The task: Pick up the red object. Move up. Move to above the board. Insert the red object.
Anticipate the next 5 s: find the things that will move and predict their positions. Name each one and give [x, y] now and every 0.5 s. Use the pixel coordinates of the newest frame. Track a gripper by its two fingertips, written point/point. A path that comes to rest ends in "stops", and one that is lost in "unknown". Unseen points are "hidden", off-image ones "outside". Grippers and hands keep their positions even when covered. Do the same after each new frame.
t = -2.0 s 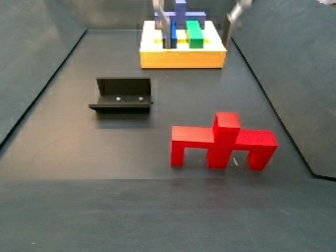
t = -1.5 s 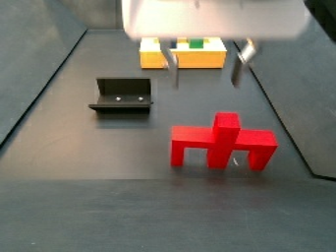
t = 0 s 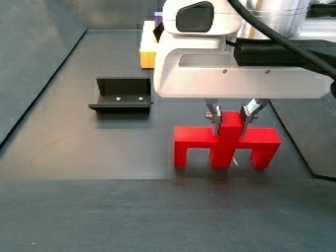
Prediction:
red three-legged block: [226, 140] [225, 139] [224, 137] [226, 124] [243, 70] [260, 16] [223, 0] hidden hidden hidden [183, 2]
gripper: [209, 130]/[243, 130] [211, 127]/[235, 127] [208, 125]/[233, 126] [209, 124]/[235, 125] [214, 96]/[243, 97] outside outside outside outside outside outside

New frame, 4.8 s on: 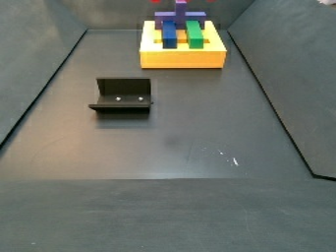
red three-legged block: [183, 0] [183, 5] [183, 9] [183, 12] [183, 15] [183, 18] [183, 21] stops
gripper: outside outside outside outside outside [172, 5]/[186, 4] [174, 8]/[188, 8] stops

